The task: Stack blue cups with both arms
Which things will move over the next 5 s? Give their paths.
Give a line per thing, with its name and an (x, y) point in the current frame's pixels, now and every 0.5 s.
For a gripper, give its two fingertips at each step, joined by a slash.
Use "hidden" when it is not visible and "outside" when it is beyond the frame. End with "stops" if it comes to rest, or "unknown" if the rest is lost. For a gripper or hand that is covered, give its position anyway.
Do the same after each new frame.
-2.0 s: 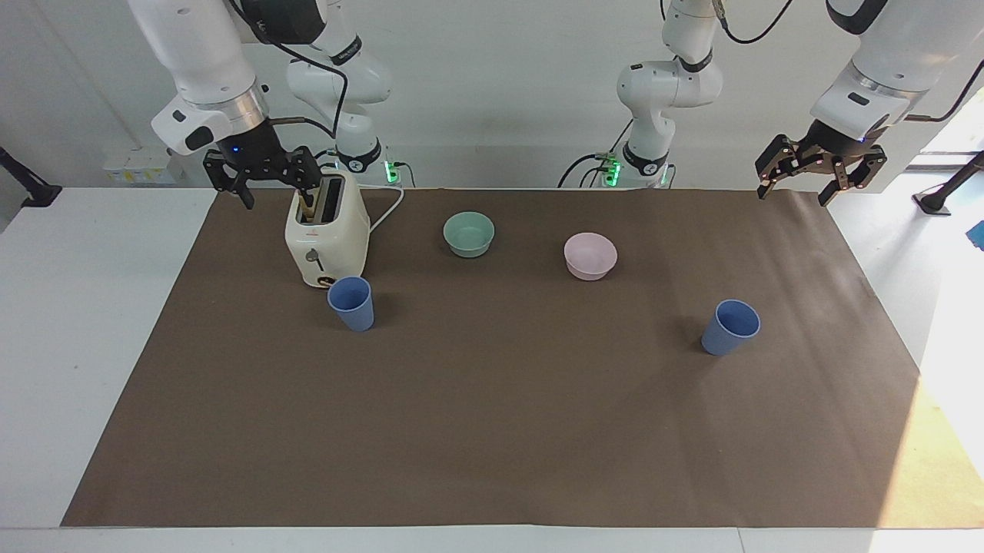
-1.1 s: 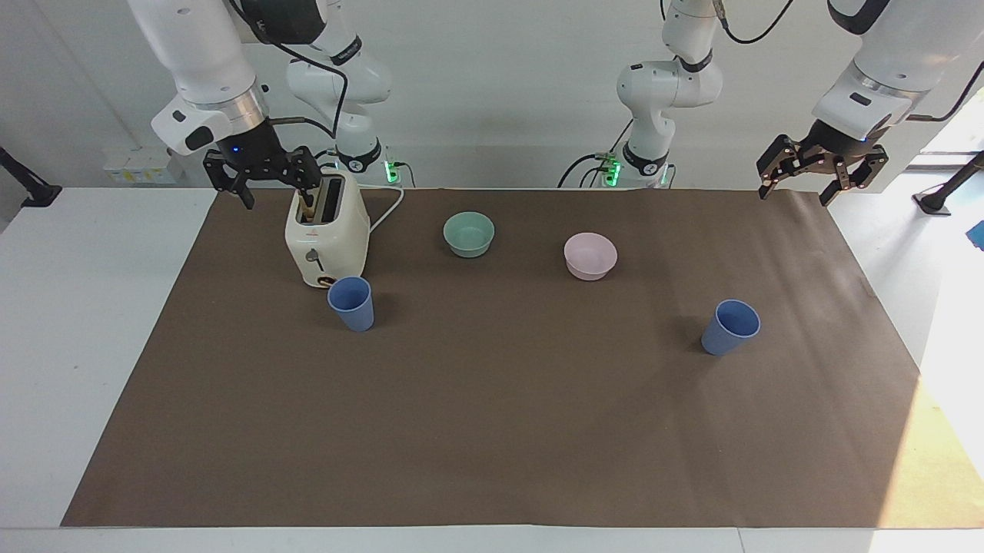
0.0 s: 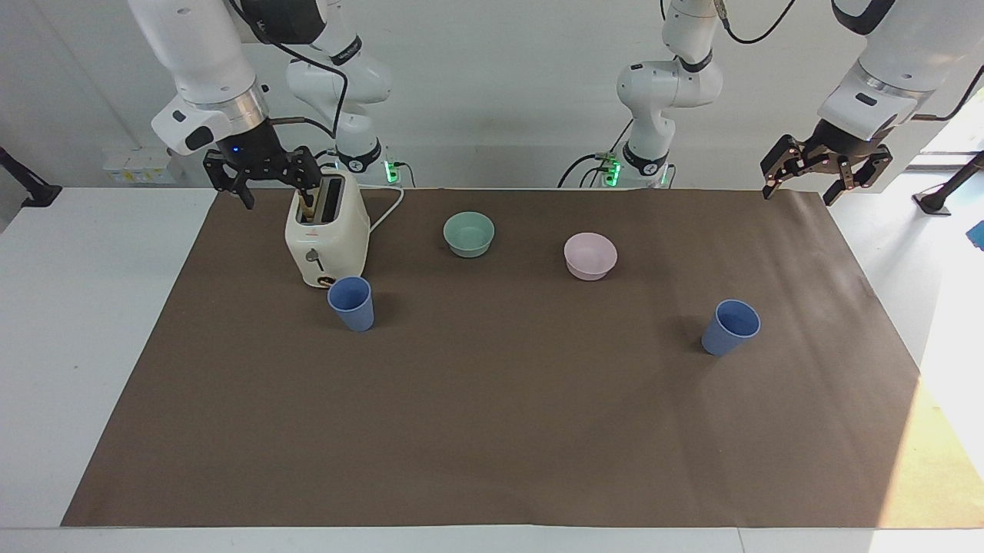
robot's left gripper: (770, 195)/(826, 201) (773, 195)/(830, 200) (773, 195)/(830, 200) (773, 195)/(830, 200) (776, 196)/(833, 200) (776, 196)/(833, 200) (775, 196)/(831, 201) (771, 204)/(827, 208) (765, 244)/(816, 248) (760, 266)/(809, 271) (748, 297)/(793, 302)

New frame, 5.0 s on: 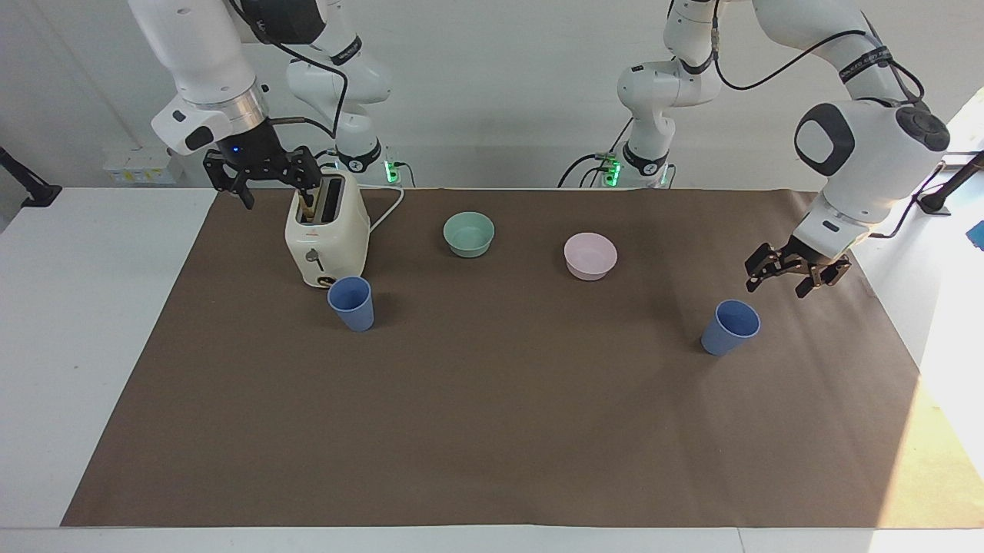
blue plastic cup: (730, 327) (730, 327) (732, 326) (668, 313) (544, 300) (507, 292) stops
robot's left gripper: (747, 298)/(792, 303) (737, 322)/(765, 326) (753, 325)/(755, 326) (693, 314)/(695, 314) (563, 300)/(565, 300) (518, 290)/(527, 291) (521, 293)/(563, 297) (642, 270)/(690, 274) (755, 237)/(809, 243) (785, 213)/(840, 218) (774, 199)/(827, 204)
robot's right gripper: (253, 205)/(307, 203) (253, 205)/(307, 203) (253, 205)/(307, 203) (253, 205)/(307, 203) (253, 205)/(307, 203) (252, 205)/(307, 203) (250, 204)/(304, 203) (248, 205)/(303, 203) (252, 236)/(302, 237) (280, 279)/(326, 278) (302, 299)/(346, 296)

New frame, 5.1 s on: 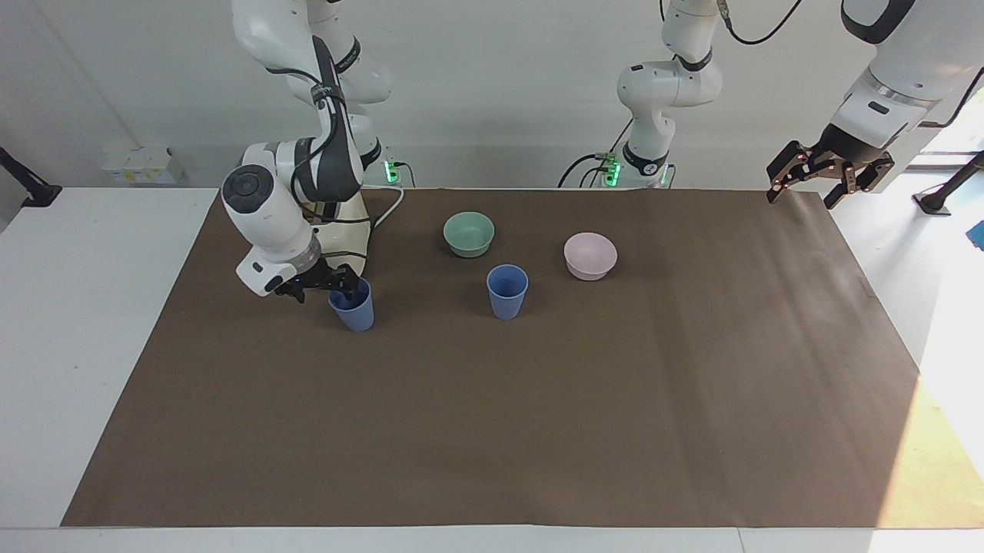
blue plastic cup: (352, 303) (352, 303) (355, 298) (373, 273) (435, 255) (487, 251) (495, 250) (505, 249) (511, 254) (505, 261) (503, 266)
robot's right gripper: (304, 299)/(347, 296) (320, 300)/(338, 299) (335, 297)/(337, 297) (371, 253)/(373, 254) (460, 223)/(462, 223) (470, 239)/(472, 240) (474, 243)/(476, 243) (485, 242)/(487, 242) (487, 247)/(489, 248) (483, 252)/(485, 252) (479, 258)/(487, 258)

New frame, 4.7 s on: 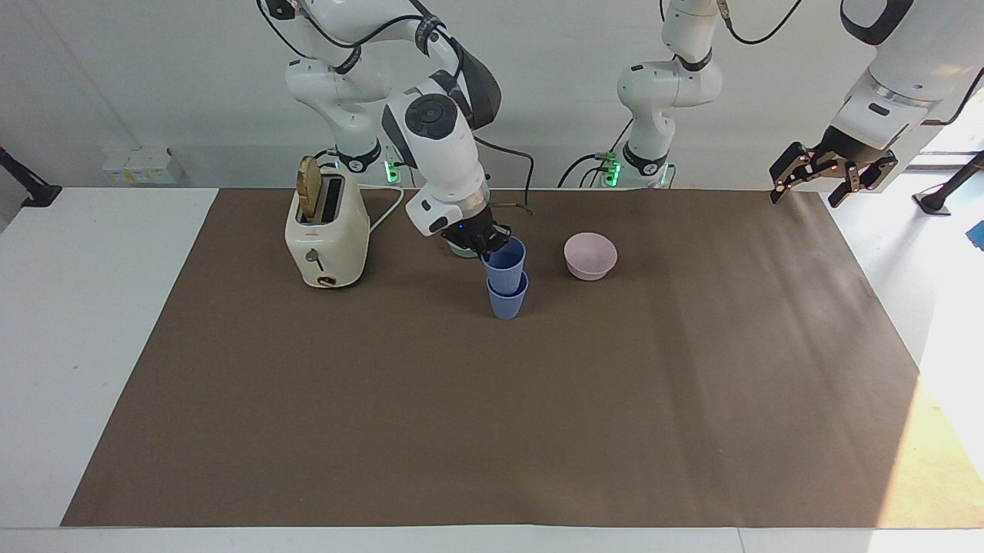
blue plastic cup: (503, 266) (503, 266) (500, 283) (503, 284) stops
robot's right gripper: (483, 257)/(485, 257) (471, 256)/(495, 258) (463, 253)/(506, 256) (399, 240)/(448, 242) (290, 200)/(348, 196) (292, 201)/(348, 195) (280, 202)/(336, 198) (278, 202)/(334, 198) (278, 202)/(334, 198) (276, 201)/(332, 197) (284, 199)/(341, 194)

